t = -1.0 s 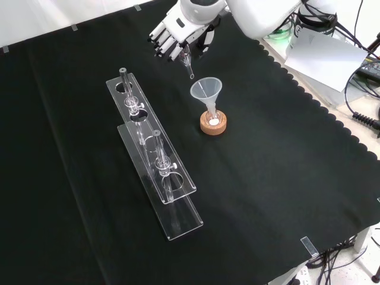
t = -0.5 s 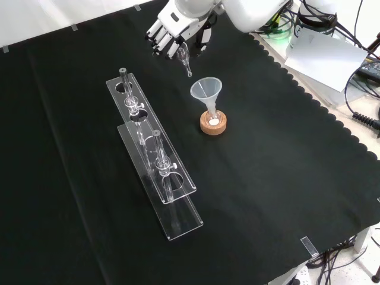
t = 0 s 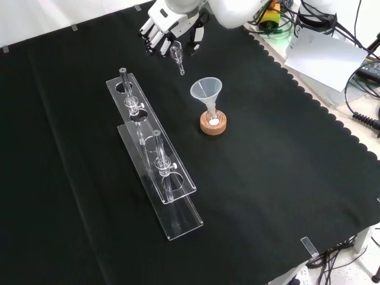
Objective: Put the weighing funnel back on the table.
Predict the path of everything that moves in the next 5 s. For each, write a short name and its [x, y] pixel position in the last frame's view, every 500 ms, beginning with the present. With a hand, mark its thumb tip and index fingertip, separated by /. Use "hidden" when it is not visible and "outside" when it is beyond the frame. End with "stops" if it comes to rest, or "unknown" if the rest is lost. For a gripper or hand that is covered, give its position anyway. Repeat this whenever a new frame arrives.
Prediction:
small glass weighing funnel: [178, 55] [168, 56] [159, 62] [153, 64] [151, 65] [149, 69] [148, 72] [148, 78] [148, 81] [147, 83] [146, 85]
white five-fingered robot hand: [189, 54]/[161, 56] [181, 56]/[151, 58] [173, 62]/[144, 63] [166, 64]/[139, 65] [164, 64]/[137, 65] [161, 69]/[136, 70] [160, 72]/[135, 73] [160, 78]/[135, 77] [160, 81]/[135, 80] [159, 83]/[135, 82] [158, 85]/[134, 84]

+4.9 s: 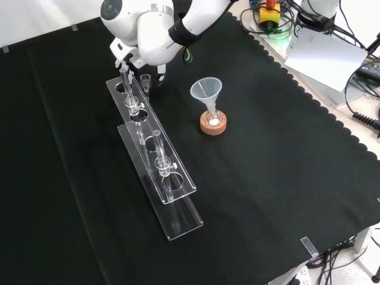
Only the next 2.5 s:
white five-fingered robot hand: [159, 85]/[134, 83] [157, 87]/[134, 85] [155, 87]/[131, 86] [156, 86]/[126, 83] [158, 79]/[121, 76] [159, 73]/[118, 72]

